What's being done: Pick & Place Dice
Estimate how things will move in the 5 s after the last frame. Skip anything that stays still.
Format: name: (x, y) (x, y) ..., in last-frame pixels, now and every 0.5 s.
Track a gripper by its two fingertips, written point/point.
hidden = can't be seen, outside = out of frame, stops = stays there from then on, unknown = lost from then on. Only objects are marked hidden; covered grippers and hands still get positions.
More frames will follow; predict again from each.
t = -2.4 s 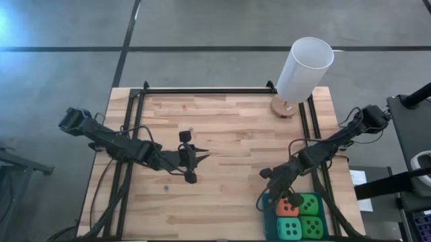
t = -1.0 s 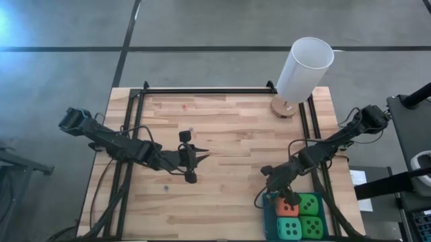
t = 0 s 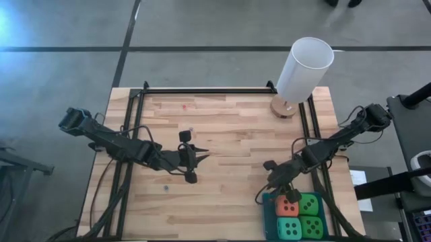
robot's left gripper: (209, 151)/(209, 155) (209, 151)/(209, 155) (209, 151)/(209, 155) (209, 151)/(209, 155) (209, 151)/(209, 155) (209, 151)/(209, 155) (209, 151)/(209, 155) (207, 151)/(207, 155) (195, 162)/(195, 165) (169, 190)/(170, 193) (158, 189)/(160, 192)
robot's right gripper: (271, 194)/(268, 191) (272, 195)/(270, 192) (274, 196)/(272, 194) (273, 196)/(271, 194) (273, 196)/(271, 193) (274, 197)/(271, 193) (272, 198)/(269, 194) (263, 187)/(261, 185) (255, 179)/(254, 177) stops

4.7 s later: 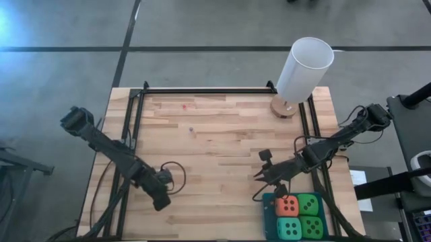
robot's left gripper: (163, 194)/(164, 197) (164, 189)/(165, 191) (169, 182)/(171, 185) (166, 186)/(167, 189) (167, 186)/(168, 189) (176, 184)/(177, 187) (185, 180)/(185, 183) (195, 174)/(196, 177) (199, 173)/(199, 176) (191, 167)/(192, 171) (191, 167)/(192, 171)

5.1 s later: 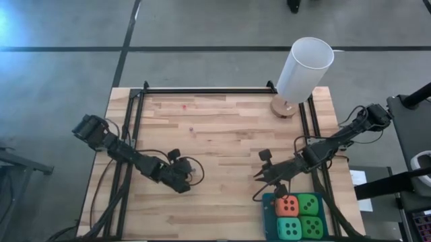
robot's left gripper: (191, 167)/(192, 171) (193, 168)/(194, 171) (201, 164)/(203, 167) (203, 163)/(204, 166) (208, 161)/(209, 164) (211, 158)/(212, 161) (213, 155)/(214, 158) (214, 154)/(215, 157) (214, 154)/(215, 157) (215, 155)/(216, 158) (226, 156)/(226, 159)

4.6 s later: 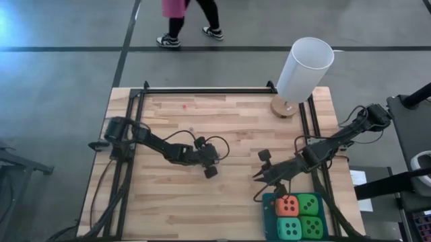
robot's left gripper: (216, 155)/(217, 158) (228, 156)/(229, 159) (238, 155)/(239, 158) (237, 152)/(238, 155) (231, 150)/(231, 153) (225, 158)/(225, 162) stops
robot's right gripper: (254, 180)/(253, 178) (254, 180)/(253, 178) (254, 180)/(253, 178) (253, 180)/(252, 178) (254, 183)/(251, 176) (250, 167)/(250, 158) (245, 164)/(247, 156) (240, 159)/(244, 152) (238, 158)/(242, 151) stops

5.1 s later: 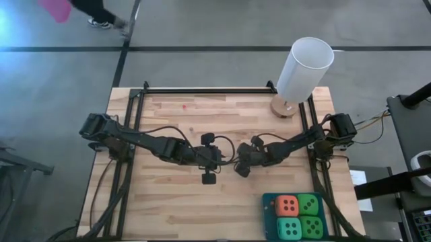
robot's left gripper: (225, 157)/(225, 161) (225, 157)/(225, 161) (225, 157)/(225, 161) (225, 157)/(225, 161) (225, 157)/(225, 161) (225, 157)/(226, 161) (226, 157)/(226, 161) (226, 157)/(226, 161) (226, 157)/(226, 161) (215, 147)/(216, 151) (195, 126)/(198, 128)
robot's right gripper: (239, 155)/(240, 153) (239, 154)/(240, 152) (244, 151)/(245, 150) (259, 171)/(259, 169) (270, 195)/(269, 193) (270, 205)/(268, 203) (270, 206)/(267, 201) (269, 201)/(266, 196) (269, 201)/(266, 196) (264, 193)/(262, 188) (260, 185)/(259, 181)

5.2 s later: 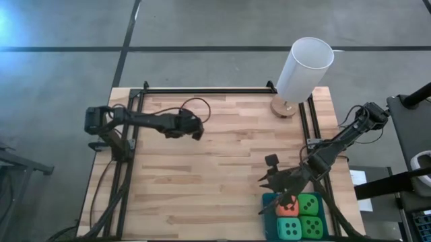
robot's left gripper: (187, 124)/(189, 125) (186, 122)/(189, 123) (186, 124)/(189, 125) (189, 128)/(192, 129) (194, 135)/(196, 135) (195, 133)/(198, 134) (189, 134)/(192, 135) (190, 137)/(192, 138) (191, 137)/(194, 138) (193, 137)/(196, 138) (198, 139)/(200, 140)

